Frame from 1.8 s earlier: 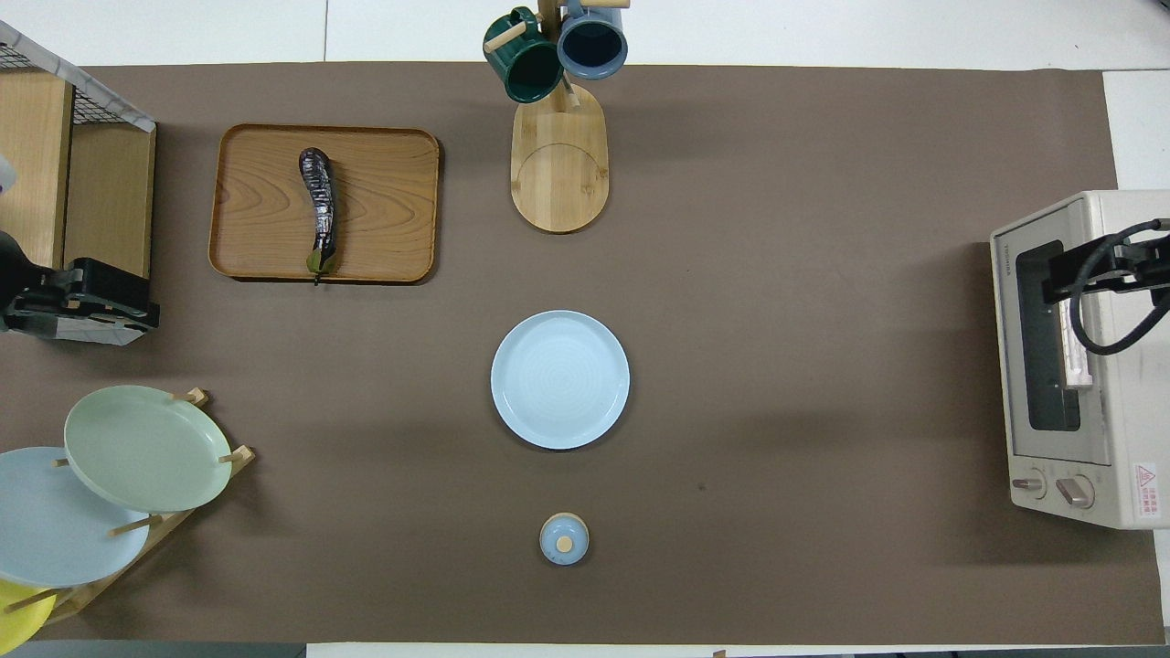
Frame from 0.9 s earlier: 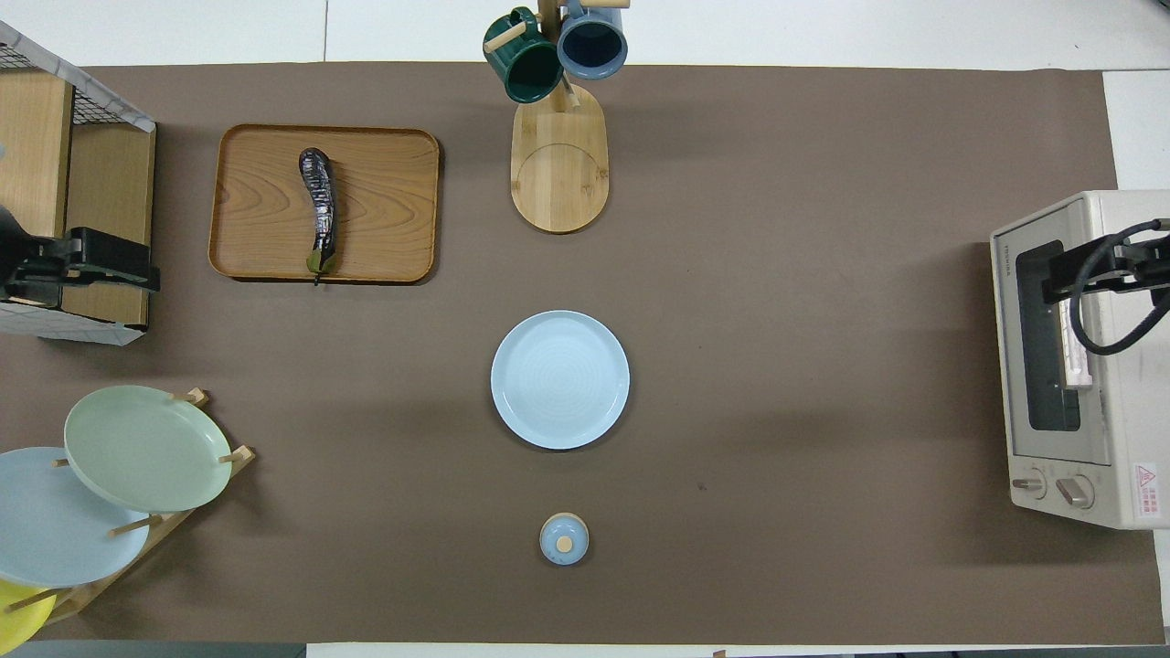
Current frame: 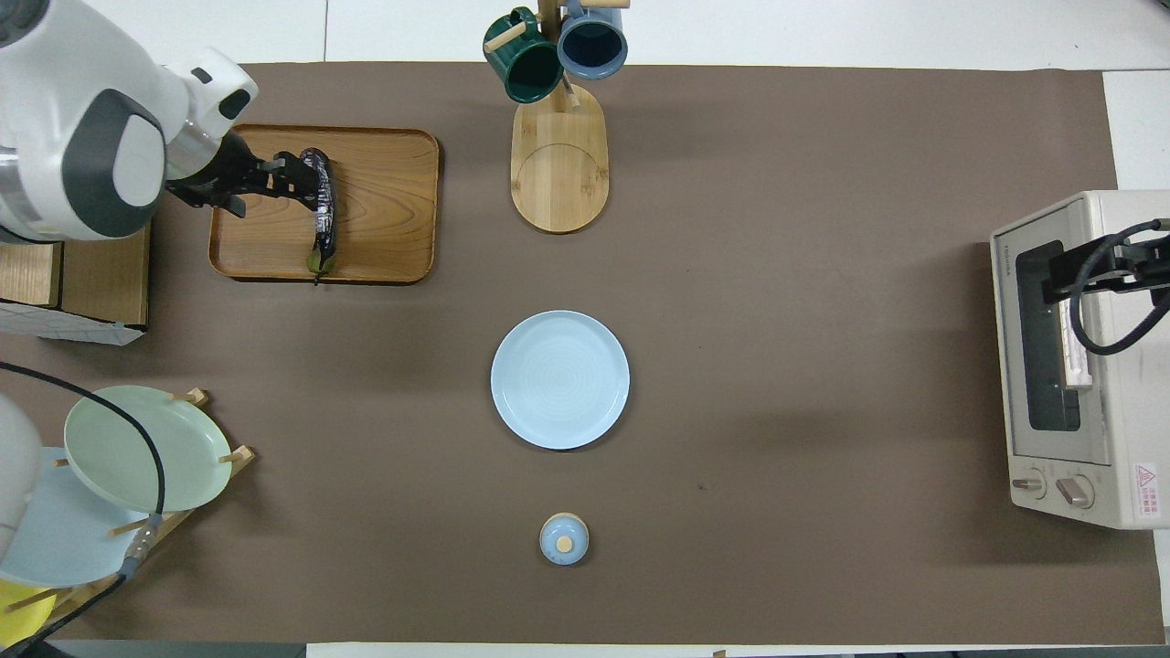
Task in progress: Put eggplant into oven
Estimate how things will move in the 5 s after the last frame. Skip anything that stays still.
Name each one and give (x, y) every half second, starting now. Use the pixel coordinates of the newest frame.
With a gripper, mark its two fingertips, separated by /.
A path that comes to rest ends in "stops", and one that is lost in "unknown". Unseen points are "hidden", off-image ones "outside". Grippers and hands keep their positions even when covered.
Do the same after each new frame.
dark purple eggplant: (320, 212) (320, 212) (320, 212) (320, 212) (319, 212) (320, 212) (393, 257) (549, 352) (567, 377) stops
oven door with glass window: (1053, 333) (1053, 333) (1053, 333) (1053, 333) (1053, 333) (1035, 334) (991, 337) (963, 342) (952, 343) stops
robot's left gripper: (312, 200)/(246, 207) (339, 203)/(278, 204) (354, 215)/(294, 213) (354, 221)/(302, 218) (333, 220)/(316, 218) (325, 211)/(306, 211) (403, 258)/(380, 262) (564, 348)/(543, 351) (576, 378)/(557, 381) (573, 381)/(553, 384) (569, 355)/(504, 367)
robot's right gripper: (1154, 294)/(1051, 292) (1122, 298)/(1046, 297) (1064, 297)/(1062, 297) (1092, 302)/(1091, 302) (1072, 316)/(1071, 316) (1049, 317)/(1048, 317) (950, 303)/(950, 303) (899, 302)/(898, 302) (880, 307)/(879, 306) (829, 289)/(829, 289) (802, 274)/(772, 270)

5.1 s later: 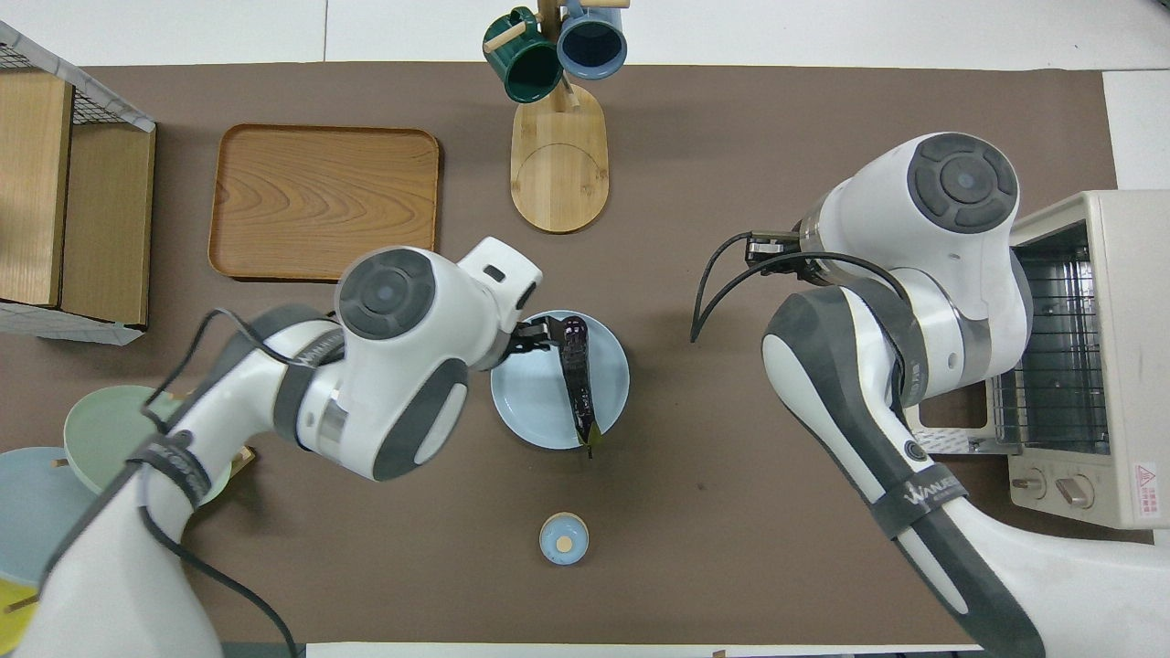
dark purple eggplant: (578, 378) (578, 378) (578, 378) (578, 378) (578, 378) (578, 378) (578, 378) (599, 375) (694, 316) hidden hidden
light blue plate: (559, 378) (559, 378) (559, 378) (559, 378) (559, 378) (559, 378) (559, 378) (578, 374) (674, 318) hidden hidden
robot's left gripper: (535, 332)/(467, 345) (320, 245)/(242, 258) (223, 273)/(134, 280) (207, 288)/(115, 296) (165, 314)/(65, 323) (154, 312)/(58, 320) (158, 299)/(63, 305) (157, 299)/(61, 305) stops
robot's right gripper: (796, 271)/(762, 267) (651, 301)/(616, 298) (520, 358)/(484, 356) (520, 360)/(486, 359) (514, 364)/(479, 365) (510, 384)/(478, 386) (507, 395)/(488, 396) (507, 391)/(504, 392) (579, 334)/(577, 335) (777, 287)/(775, 287) (888, 320)/(885, 320)

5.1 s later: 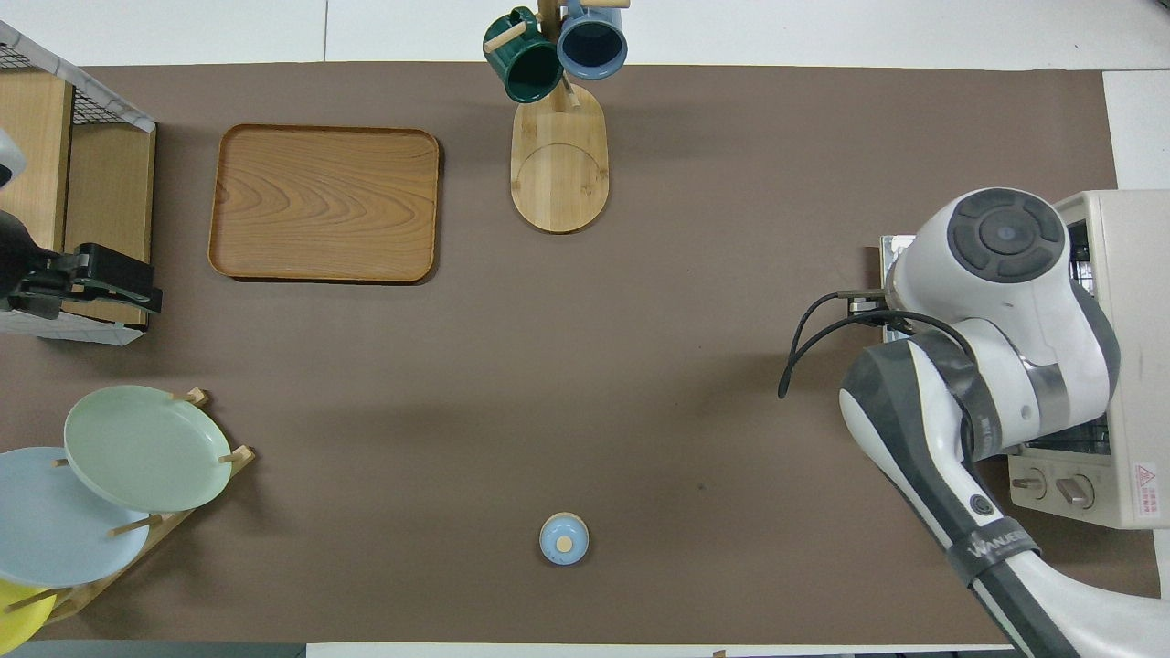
light blue plate: hidden (1043, 333) (1033, 331) hidden (1040, 333) (1040, 333) (1043, 333) hidden hidden (1091, 333) (1091, 333)
oven door with glass window: (947, 344) (947, 344) (947, 344) (947, 344) (947, 344) (947, 344) (950, 344) (988, 337) (1053, 333) stops
robot's right gripper: (898, 323)/(895, 323) (977, 328)/(975, 328) (987, 330)/(962, 329) (886, 310)/(885, 310) (835, 326)/(835, 326) (862, 332)/(861, 332) (882, 333)/(881, 333) (951, 319)/(950, 319) (1065, 313)/(1064, 313) (1057, 305)/(1050, 306) (1038, 292)/(976, 298)

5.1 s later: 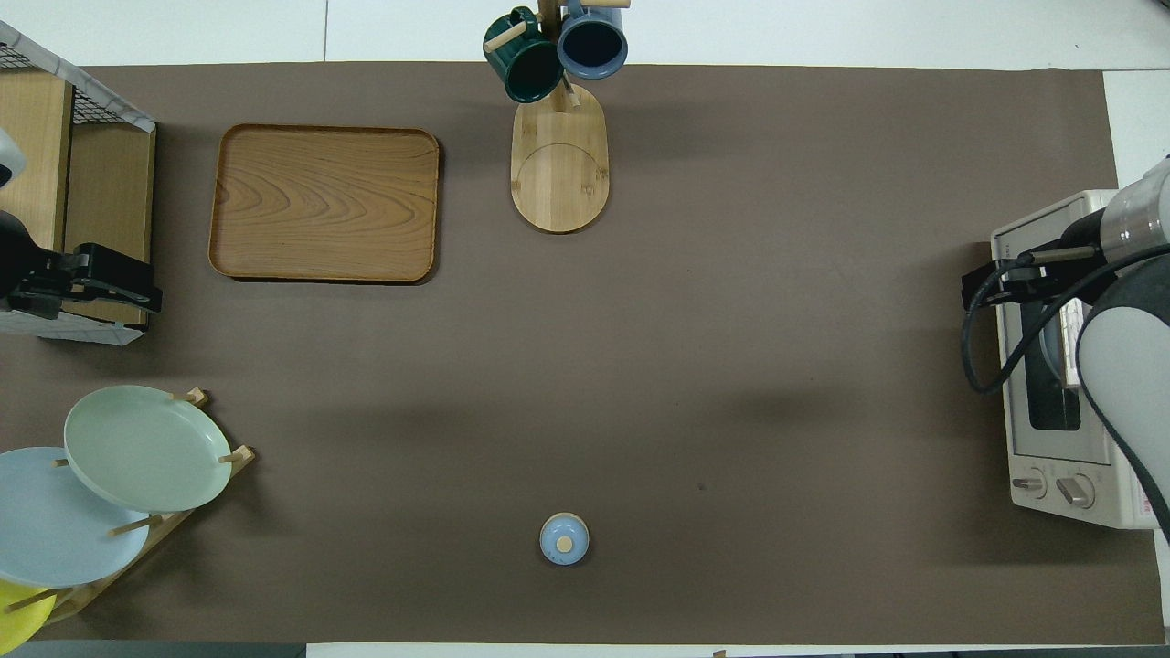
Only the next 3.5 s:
robot's right gripper: (1041, 295)/(969, 300) (1045, 293)/(949, 296) (1055, 292)/(959, 293) (1063, 306)/(966, 307) (1084, 301)/(985, 300) (1118, 298)/(1019, 291) (1130, 283)/(1029, 276) unknown

